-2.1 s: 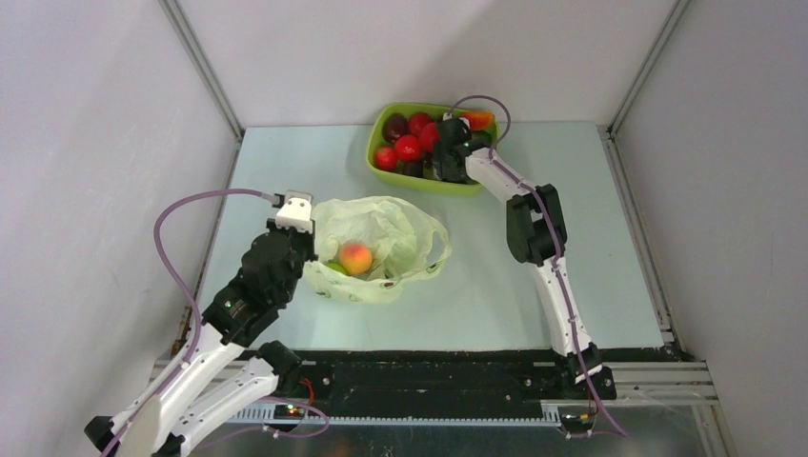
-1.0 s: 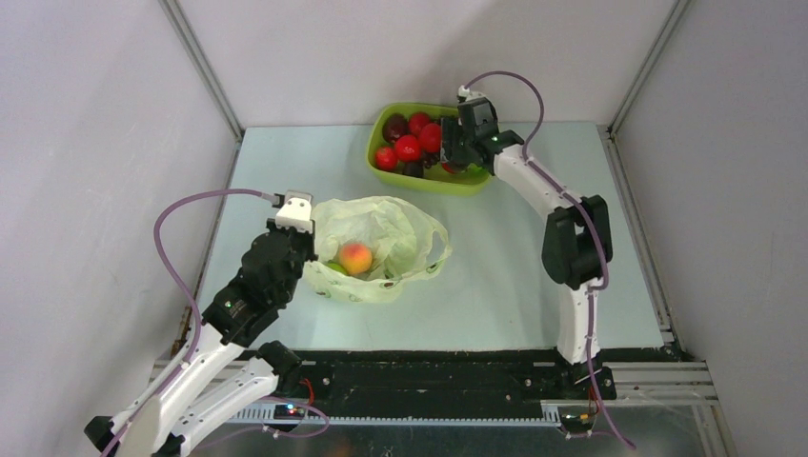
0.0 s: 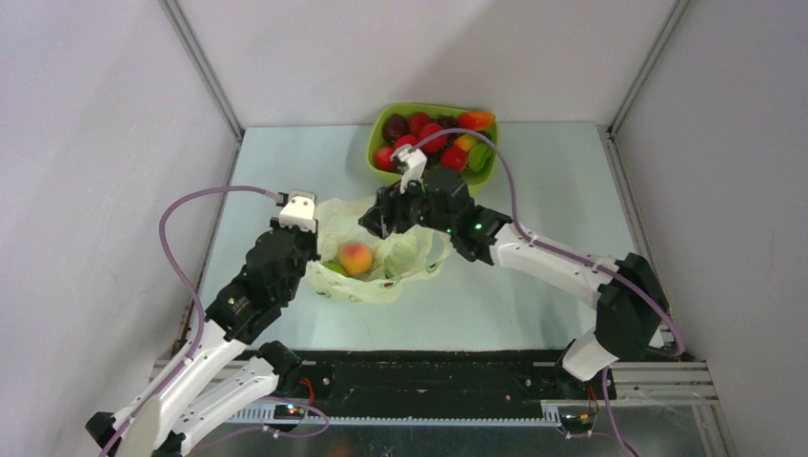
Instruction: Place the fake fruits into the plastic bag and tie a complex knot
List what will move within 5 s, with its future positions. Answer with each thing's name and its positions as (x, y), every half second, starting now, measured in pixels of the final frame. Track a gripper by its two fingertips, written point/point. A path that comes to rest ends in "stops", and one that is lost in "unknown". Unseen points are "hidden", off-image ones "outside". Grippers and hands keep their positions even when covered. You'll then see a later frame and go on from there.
dark round fruit: (376, 221) (368, 245) (377, 256) (380, 255) stops
robot's right gripper: (361, 219)/(381, 206) (356, 246)/(375, 233) (368, 257)/(389, 246) (370, 256)/(391, 245) (367, 255)/(395, 239) (371, 240)/(398, 219) (421, 190)/(452, 178) (425, 154)/(457, 146) (422, 143)/(453, 143) (419, 135)/(447, 144) (421, 137)/(444, 147)

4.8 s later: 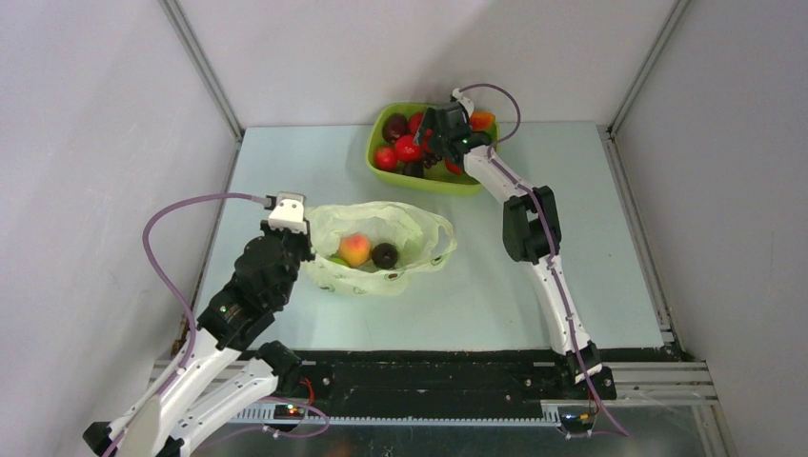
red round fruit: (432, 136) (432, 136) (434, 134) (443, 136) (420, 169) (376, 218) (353, 244) (357, 247) (367, 256) (370, 262) (370, 264)
robot's right gripper: (418, 138)/(444, 147) (424, 138)/(442, 145) (423, 136)/(443, 142) (434, 139)/(456, 142) (410, 192)/(430, 185) (368, 239)/(384, 226) (347, 250)/(364, 236) (355, 257)/(373, 246) (355, 258)/(381, 241) (375, 238)/(403, 224) (454, 245)/(485, 249)

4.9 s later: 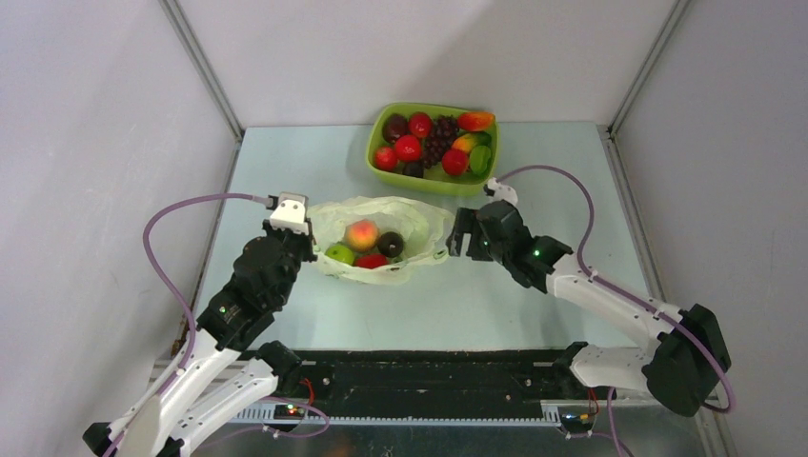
pale green plastic bag: (383, 240) (383, 240) (383, 240) (389, 225) (406, 216) (420, 244) (422, 253) (422, 254) (424, 254) (427, 254) (432, 256)
dark round fruit: (390, 244) (390, 244) (390, 244) (400, 234) (426, 237) (432, 259) stops
orange peach: (361, 235) (361, 235) (361, 235) (371, 227) (400, 231) (406, 253) (405, 258) (404, 260) (404, 261) hidden hidden
robot's left gripper: (309, 217)/(309, 217) (309, 218)/(309, 218) (309, 217)/(309, 217) (311, 213)/(311, 213) (329, 175)/(329, 175) (371, 208)/(371, 208) (366, 214)/(366, 214) (362, 218)/(362, 218) (362, 221)/(362, 221) (335, 208)/(363, 229) (352, 214)/(373, 236)
robot's right gripper: (448, 241)/(480, 243) (453, 239)/(480, 244) (450, 238)/(470, 241) (452, 213)/(452, 213) (488, 146)/(488, 146) (486, 186)/(517, 179) (436, 214)/(463, 175) (369, 239)/(377, 200) (349, 252)/(353, 219) (356, 232)/(356, 232) (364, 242)/(364, 242)

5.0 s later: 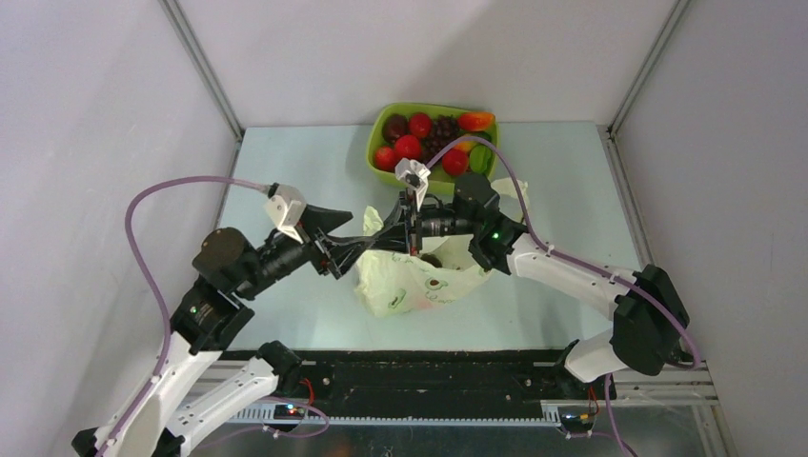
robot's left gripper: (355, 213)/(375, 236) (371, 209)/(385, 226) (388, 217)/(389, 219) (382, 209)/(382, 209) (379, 218)/(379, 218) (374, 217)/(381, 220) (356, 224)/(380, 248) (393, 230)/(410, 249) (405, 239)/(405, 239) (404, 248)/(404, 248) (404, 250)/(404, 250)
robot's right gripper: (364, 243)/(364, 243) (368, 254)/(368, 254) (370, 263)/(370, 263) (380, 271)/(384, 250) (373, 253)/(386, 219) (367, 235)/(367, 235) (381, 222)/(381, 222) (383, 223)/(383, 223) (389, 218)/(389, 217) (404, 195)/(413, 183) (395, 217)/(407, 186)

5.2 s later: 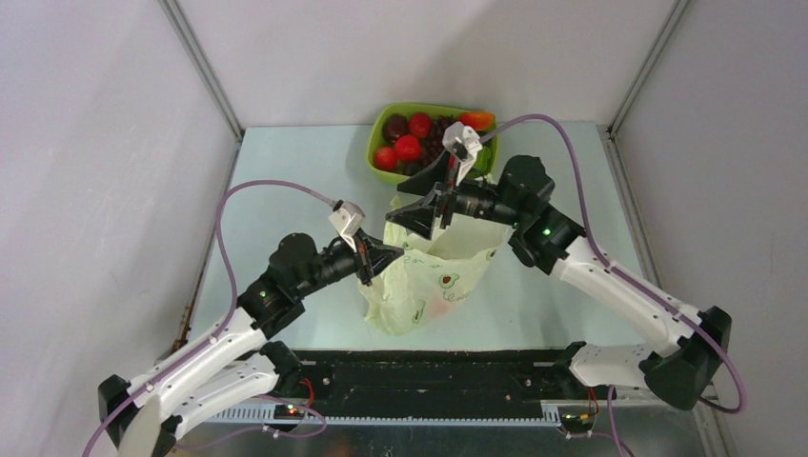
pale green plastic bag: (433, 260) (429, 262) (428, 263) (426, 261) (418, 253) (415, 261) (414, 263) (413, 265) (395, 270) (388, 266) (388, 265)
robot's left gripper: (403, 250)/(403, 250) (403, 251)/(403, 251) (386, 227)/(409, 253) (415, 231)/(420, 235) (399, 223)/(399, 223) (391, 247)/(391, 247) (390, 249)/(390, 249) (388, 246)/(388, 246) (366, 197)/(390, 230) (416, 182)/(437, 225) (438, 185)/(461, 222)
robot's right gripper: (387, 213)/(397, 186) (386, 205)/(387, 203) (387, 203)/(387, 203) (391, 199)/(391, 199) (447, 178)/(475, 158) (486, 200)/(502, 184) (475, 213)/(472, 191) (472, 221)/(470, 216) (449, 215)/(449, 215) (438, 197)/(438, 197) (443, 188)/(443, 188)

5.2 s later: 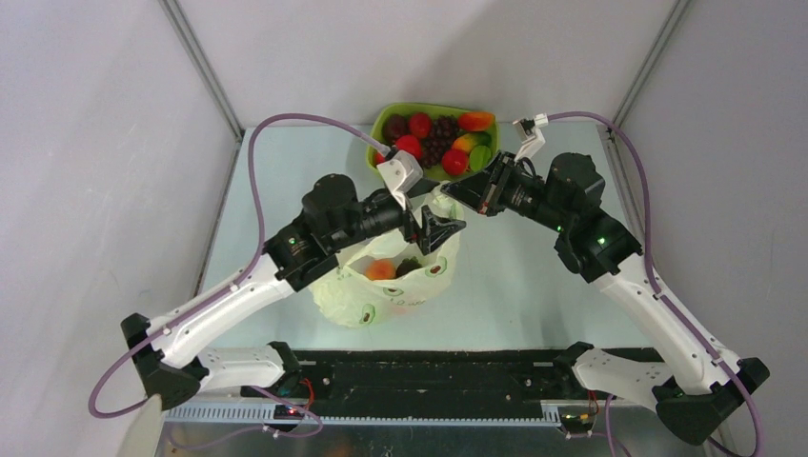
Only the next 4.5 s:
pale green plastic bag: (388, 265) (388, 267) (385, 268) (385, 268) (385, 269) (384, 269) (384, 268) (390, 265) (402, 262) (405, 263)
robot's left gripper: (442, 186)/(466, 222) (456, 204)/(465, 215) (456, 212)/(456, 212) (451, 218)/(451, 218) (451, 222)/(451, 222) (450, 216)/(450, 216) (451, 211)/(451, 211) (420, 195)/(448, 226) (337, 189)/(369, 226) (330, 217)/(360, 251)
robot's right gripper: (443, 187)/(443, 187) (445, 185)/(445, 185) (464, 182)/(482, 181) (465, 226)/(476, 200) (440, 240)/(450, 201) (428, 247)/(437, 212) (428, 229)/(435, 211) (440, 213)/(440, 213) (459, 208)/(459, 208) (461, 209)/(461, 209)

